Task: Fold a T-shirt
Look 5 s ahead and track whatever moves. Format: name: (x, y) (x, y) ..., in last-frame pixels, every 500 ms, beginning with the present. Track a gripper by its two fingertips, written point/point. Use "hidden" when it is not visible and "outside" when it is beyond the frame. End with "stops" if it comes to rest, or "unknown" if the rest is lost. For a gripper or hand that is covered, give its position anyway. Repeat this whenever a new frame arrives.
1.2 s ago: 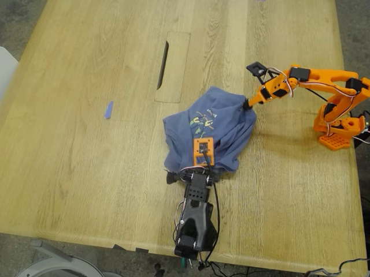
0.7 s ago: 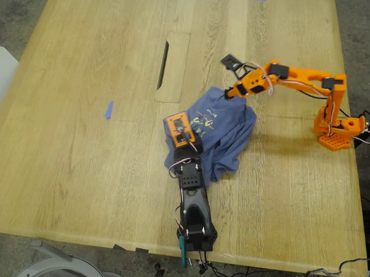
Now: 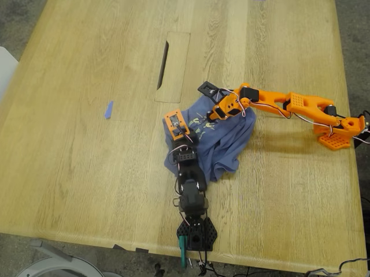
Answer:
blue printed T-shirt: (208, 134) (209, 136) (211, 136) (214, 137) stops
left gripper: (186, 133)/(192, 130) (176, 137)/(182, 133) (174, 138)/(180, 134) (173, 139)/(179, 136) (179, 138)/(185, 135) (197, 134)/(204, 132) (210, 135)/(217, 134) (204, 137)/(211, 136) (190, 139)/(197, 136) (164, 144)/(182, 137) (142, 164)/(158, 156)
right gripper: (206, 116)/(208, 120) (216, 118)/(218, 122) (230, 118)/(232, 122) (249, 123)/(252, 127) (251, 117)/(253, 121) (240, 119)/(242, 123) (236, 127)/(239, 131) (249, 133)/(252, 137) (263, 131)/(266, 135) (267, 113)/(269, 117) (284, 89)/(286, 93)

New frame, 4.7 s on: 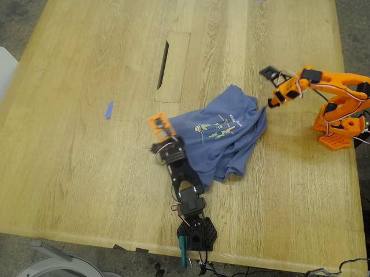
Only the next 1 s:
left gripper: (151, 148)/(176, 137) (137, 175)/(145, 169) (142, 201)/(142, 196)
right gripper: (267, 103)/(268, 107) (296, 80)/(298, 84) (329, 78)/(331, 82)

